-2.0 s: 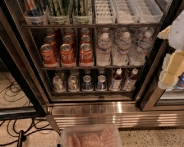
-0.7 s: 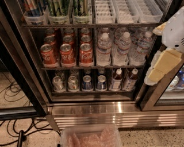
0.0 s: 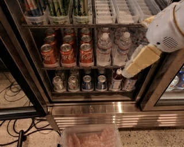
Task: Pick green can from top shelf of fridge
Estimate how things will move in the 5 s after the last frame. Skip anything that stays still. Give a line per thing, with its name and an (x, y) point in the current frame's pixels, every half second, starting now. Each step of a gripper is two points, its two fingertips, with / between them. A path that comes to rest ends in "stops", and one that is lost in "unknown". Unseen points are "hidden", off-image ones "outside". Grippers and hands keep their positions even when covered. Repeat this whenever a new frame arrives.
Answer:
robot gripper with yellow fingers: (124, 75)/(141, 23) (107, 59)/(137, 9) (104, 55)/(137, 7) (92, 53)/(131, 7) (65, 47)/(112, 8) (66, 43)/(121, 10) (69, 40)/(127, 11) (70, 39)/(128, 11) (70, 39)/(129, 10) (72, 34)/(119, 13) (70, 35)/(121, 12)

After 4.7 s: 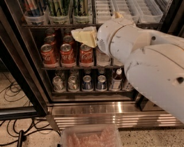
robot gripper with yellow fingers: (72, 33)/(117, 13) (70, 36)/(123, 12) (69, 34)/(121, 11) (70, 31)/(116, 10) (71, 28)/(110, 10) (70, 25)/(107, 7) (69, 22)/(104, 5) (68, 19)/(100, 4) (67, 16)/(96, 2) (66, 13)/(92, 1) (68, 9)/(90, 0)

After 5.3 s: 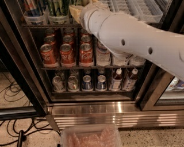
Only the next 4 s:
green soda can: (81, 8) (80, 6) (79, 4) (79, 5) (81, 10) (83, 15) (87, 22) (99, 29) (96, 32)
robot gripper with yellow fingers: (70, 8)/(89, 1) (69, 5)/(88, 0) (68, 3)/(87, 0) (68, 3)/(87, 1) (70, 8)/(88, 4) (71, 12)/(90, 7) (75, 22)/(93, 15) (87, 31)/(102, 23) (85, 34)/(101, 26)

